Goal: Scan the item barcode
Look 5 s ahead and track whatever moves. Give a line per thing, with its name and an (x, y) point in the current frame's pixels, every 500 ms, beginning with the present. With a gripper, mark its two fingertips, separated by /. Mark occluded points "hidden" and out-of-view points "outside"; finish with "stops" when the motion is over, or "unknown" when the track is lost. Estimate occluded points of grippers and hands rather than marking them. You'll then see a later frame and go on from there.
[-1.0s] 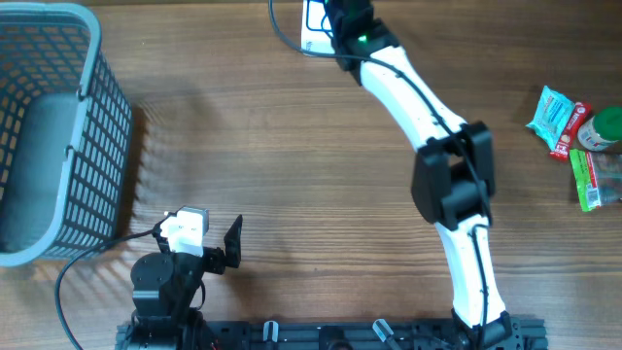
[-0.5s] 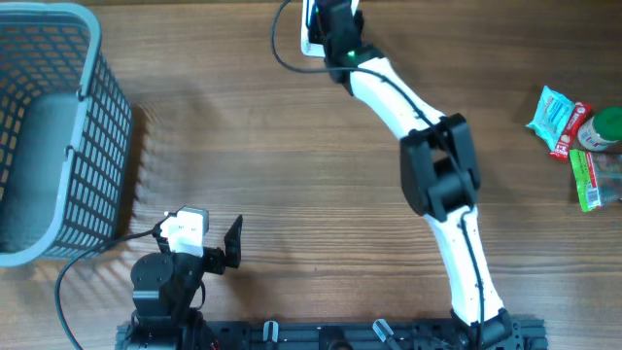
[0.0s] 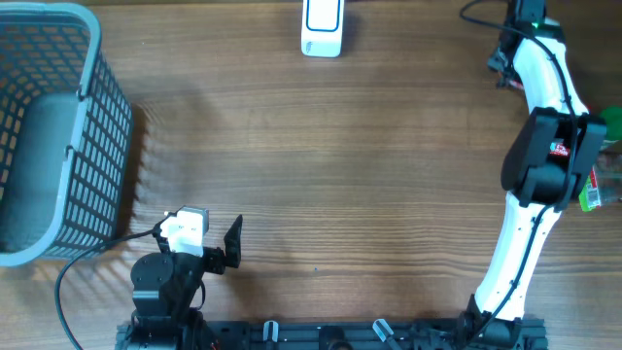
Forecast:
robot's left gripper: (193, 207)/(240, 216) (193, 207)/(240, 216) (193, 207)/(240, 217) (193, 207)/(240, 216) (193, 207)/(240, 216) (193, 206)/(240, 216) (177, 183)/(228, 189) stops
robot's right gripper: (509, 61)/(532, 72) outside outside (514, 162)/(553, 174) (478, 171)/(526, 184) (478, 172)/(526, 184) (478, 172)/(526, 184) (478, 172)/(526, 184) (478, 172)/(527, 184) (468, 177)/(522, 184) (474, 174)/(531, 181)

